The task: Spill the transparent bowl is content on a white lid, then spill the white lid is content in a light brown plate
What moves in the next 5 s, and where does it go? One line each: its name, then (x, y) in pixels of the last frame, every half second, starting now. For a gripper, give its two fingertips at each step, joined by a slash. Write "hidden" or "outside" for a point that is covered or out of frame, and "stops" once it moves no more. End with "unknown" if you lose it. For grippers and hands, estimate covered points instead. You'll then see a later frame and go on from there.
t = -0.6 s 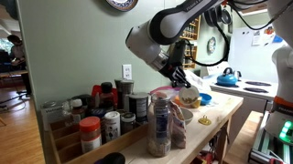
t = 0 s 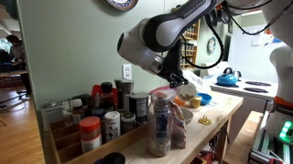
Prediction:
white lid: (186, 91) (185, 90) (184, 90) (183, 89) (182, 88) (178, 92) (174, 96) (174, 101) (177, 106) stops
gripper: (186, 82)/(186, 83) (183, 80)/(183, 81) (182, 80)/(182, 81) (181, 79)/(182, 80) (180, 78)/(180, 79) (173, 82)/(173, 83) (174, 88)/(174, 88) (177, 95)/(177, 96) (180, 96)/(178, 98) (182, 89)/(174, 96) (182, 78)/(169, 83)

